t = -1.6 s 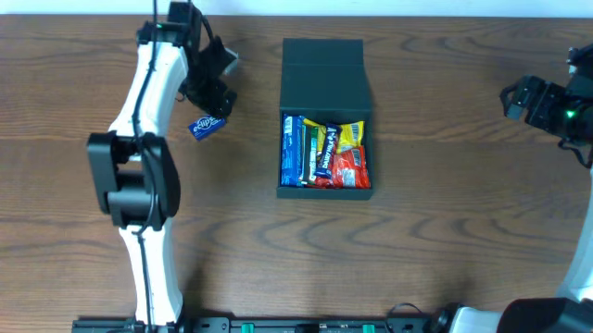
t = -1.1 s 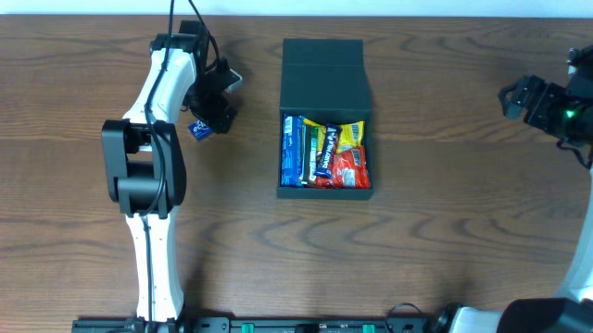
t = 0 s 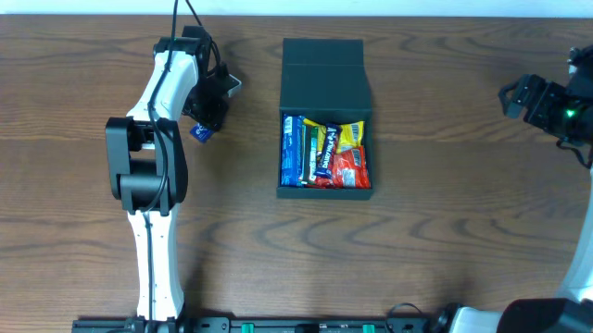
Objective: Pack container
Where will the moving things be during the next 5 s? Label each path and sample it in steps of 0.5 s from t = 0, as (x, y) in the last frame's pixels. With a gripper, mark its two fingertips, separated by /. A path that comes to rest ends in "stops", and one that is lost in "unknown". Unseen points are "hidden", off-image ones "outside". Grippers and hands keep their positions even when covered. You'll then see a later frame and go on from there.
small blue gum pack: (207, 128) (266, 136) (326, 145) (350, 157) (349, 169) (347, 170) (347, 170) (347, 170) (348, 168) stops
dark green box with hinged lid: (325, 120) (325, 120) (325, 120) (325, 120) (325, 120) (325, 120) (325, 120) (325, 120) (326, 117) (327, 108) (327, 106)
robot's left gripper: (204, 121)/(215, 129) (237, 76)/(252, 80) (348, 120)/(362, 128) (349, 152)/(365, 157) (334, 154)/(370, 163) (328, 116)/(343, 117) (251, 52)/(252, 52) (262, 92)/(262, 92) (286, 91)/(286, 91) (292, 76)/(292, 76) (290, 53)/(291, 53)
robot's right gripper: (502, 91)/(546, 111) (506, 84)/(550, 104) (535, 88)/(579, 113) (546, 90)/(588, 117) (543, 94)/(585, 121) (531, 89)/(557, 104) (447, 87)/(447, 87) (390, 100)/(390, 100) (360, 101)/(360, 101) (360, 77)/(360, 77) (367, 65)/(367, 65)

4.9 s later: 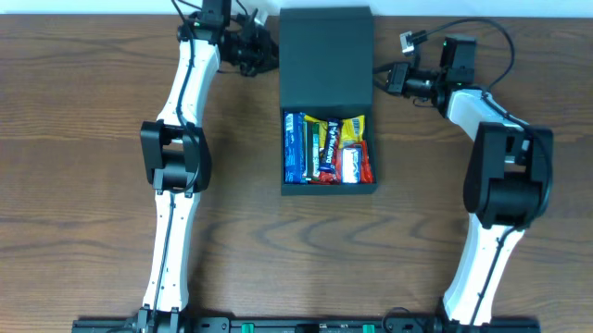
dark green box with hinged lid: (327, 102) (327, 122) (327, 143) (327, 151) stops
robot's left gripper: (290, 58)/(290, 58) (294, 49)/(294, 49) (286, 46)/(287, 47) (303, 81)/(303, 82) (273, 55)/(278, 58) (202, 111)/(212, 117) (153, 257)/(156, 259) (149, 233)/(172, 234) (121, 228)/(179, 222) (110, 239)/(161, 220) (127, 237)/(171, 218)
robot's right gripper: (366, 71)/(366, 71) (374, 51)/(374, 51) (404, 79)/(404, 79) (430, 81)/(432, 80) (414, 86)/(460, 70) (414, 90)/(460, 74) stops

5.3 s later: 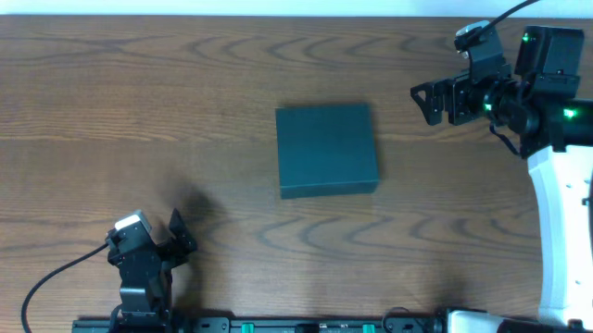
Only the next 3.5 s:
robot's right gripper: (414, 91)/(460, 75) (414, 91)/(460, 75) (414, 91)/(461, 75) (420, 143)/(482, 108) (396, 202)/(445, 182) (394, 211)/(441, 196) stops

